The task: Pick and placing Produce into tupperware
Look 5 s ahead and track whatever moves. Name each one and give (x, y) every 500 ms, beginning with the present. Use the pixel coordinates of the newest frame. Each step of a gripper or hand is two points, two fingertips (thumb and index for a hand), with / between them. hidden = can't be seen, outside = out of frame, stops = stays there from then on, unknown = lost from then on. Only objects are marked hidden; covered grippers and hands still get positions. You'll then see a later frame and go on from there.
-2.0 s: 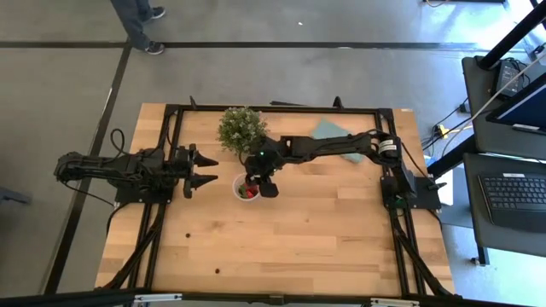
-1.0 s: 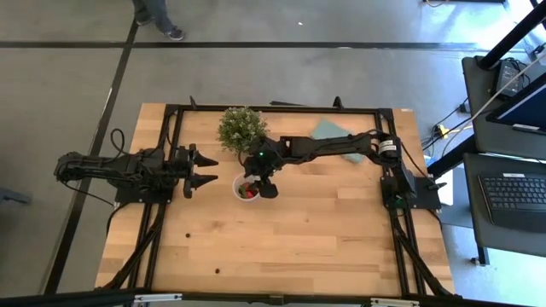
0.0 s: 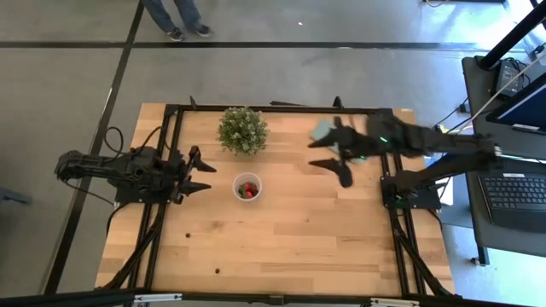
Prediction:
hand on the left: outside outside outside outside outside (85, 12)/(84, 20) (69, 41)/(68, 48) (49, 93)/(47, 102) outside outside outside
hand on the right: outside outside outside outside outside outside (106, 40)/(118, 43) (67, 76)/(73, 93) (57, 121)/(68, 128) (46, 153)/(57, 159) (20, 217)/(30, 223)
robot's left gripper: (217, 171)/(212, 185) (214, 185)/(205, 199) (217, 215)/(206, 228) (217, 236)/(205, 248) (217, 246)/(207, 260) (224, 260)/(215, 274) (225, 267)/(216, 281) stops
robot's right gripper: (308, 161)/(307, 145) (323, 174)/(322, 159) (332, 175)/(330, 161) (332, 174)/(329, 160) (328, 175)/(325, 162) (328, 175)/(325, 163) (329, 180)/(325, 167) stops

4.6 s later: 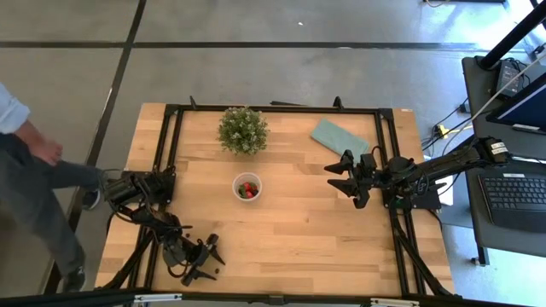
hand on the left: outside outside outside outside outside outside outside (36, 246)/(46, 253) (38, 223)/(44, 234) (39, 255)/(49, 264) (38, 286)/(49, 293)
hand on the right: (44, 159)/(55, 165) (14, 232)/(24, 237) outside outside outside outside (5, 227)/(13, 219) (12, 180)/(21, 177) (60, 125)/(73, 125) (51, 147)/(63, 146) (42, 167)/(55, 163)

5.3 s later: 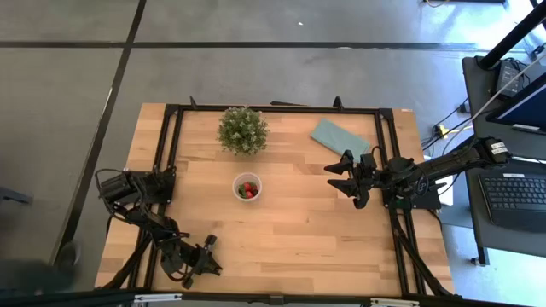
dark blueberry: (218, 269) (218, 267) (231, 233) (244, 195) (245, 186) stops
hand on the right: outside (36, 290)/(45, 286) (17, 254)/(25, 248) (18, 217)/(27, 215) (54, 159)/(64, 155) (79, 107)/(89, 106) (105, 58)/(115, 63) (143, 26)/(149, 34) outside outside outside
robot's left gripper: (218, 270)/(217, 273) (221, 269)/(219, 272) (236, 238)/(235, 241) (249, 192)/(250, 195) (250, 181)/(251, 185) (249, 179)/(251, 189) (220, 210)/(213, 225) (193, 223)/(187, 236) (191, 230)/(185, 242) stops

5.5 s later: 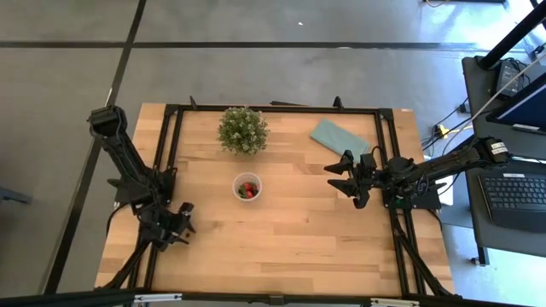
dark blueberry: (188, 235) (187, 235) (187, 235) (187, 234) (187, 234) (189, 235) (189, 235) (206, 224) (228, 201) (244, 188) (249, 186)
robot's left gripper: (194, 232)/(188, 241) (192, 232)/(187, 240) (187, 231)/(182, 239) (190, 229)/(185, 238) (191, 230)/(187, 237) (192, 233)/(190, 237) (193, 235)/(192, 237) (207, 226)/(207, 228) (236, 188)/(236, 191) (246, 186)/(247, 189) (250, 183)/(250, 187)

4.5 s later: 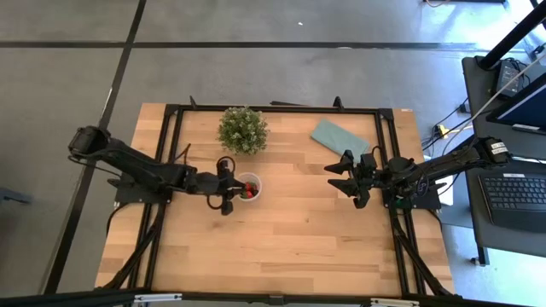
robot's left gripper: (246, 186)/(247, 189) (250, 183)/(250, 187) (252, 182)/(253, 190) (252, 172)/(254, 183) (234, 141)/(235, 152) (200, 121)/(205, 130) (201, 129)/(206, 138) (207, 135)/(212, 144) stops
robot's right gripper: (328, 181)/(325, 168) (328, 180)/(325, 168) (328, 180)/(325, 168) (328, 179)/(325, 167) (322, 138)/(323, 125) (355, 125)/(358, 112) (355, 136)/(358, 124) (354, 142)/(357, 130) (351, 144)/(354, 133) (346, 147)/(349, 139) (353, 134)/(361, 127)

